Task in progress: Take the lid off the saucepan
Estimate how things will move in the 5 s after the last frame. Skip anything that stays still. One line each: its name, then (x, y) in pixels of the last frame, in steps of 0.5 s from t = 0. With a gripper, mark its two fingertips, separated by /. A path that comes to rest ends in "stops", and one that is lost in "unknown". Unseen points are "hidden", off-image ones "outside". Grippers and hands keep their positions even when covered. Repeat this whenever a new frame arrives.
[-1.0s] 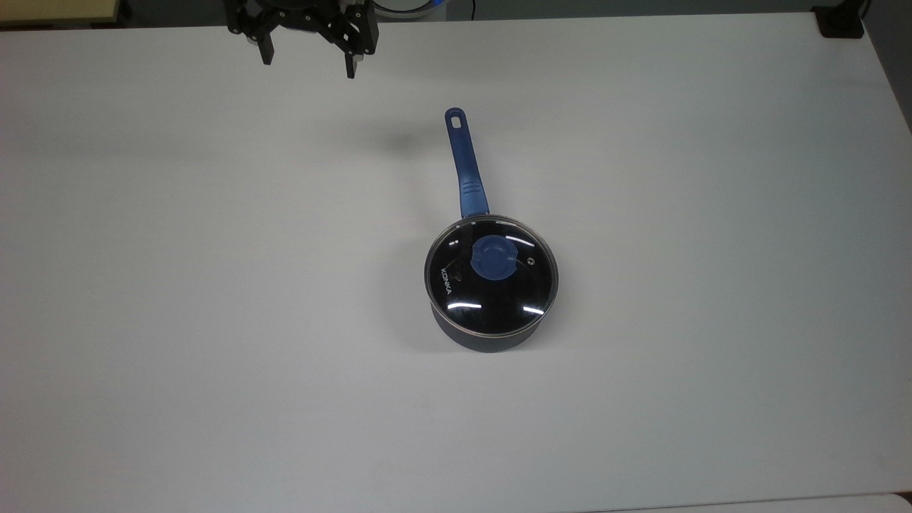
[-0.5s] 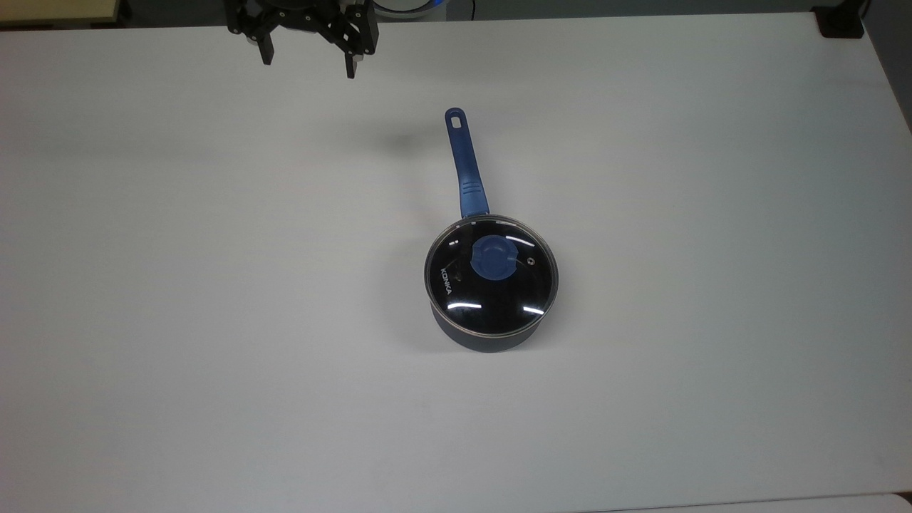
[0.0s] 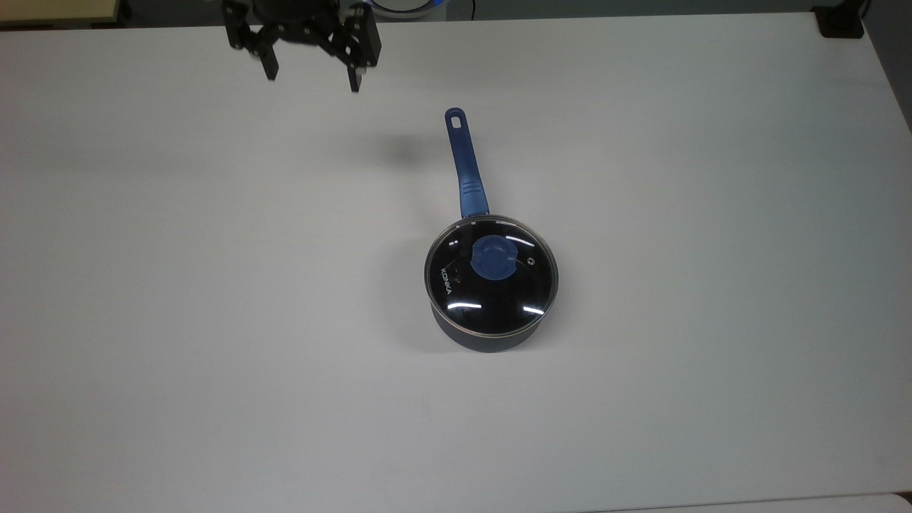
glass lid with blue knob: (492, 274) (492, 274) (492, 274) (496, 277) (484, 276) (420, 203) (325, 176) (335, 176) (361, 173) (369, 174) (369, 174)
robot gripper: (272, 78)/(355, 90) (377, 154)/(460, 161) (435, 236)/(518, 242) (472, 267)/(530, 273) (461, 268)/(513, 275) (392, 193)/(448, 202) (294, 168)/(347, 176) (310, 171)/(357, 175) (337, 168)/(386, 169) (325, 138)/(389, 141) (298, 94)/(378, 100)

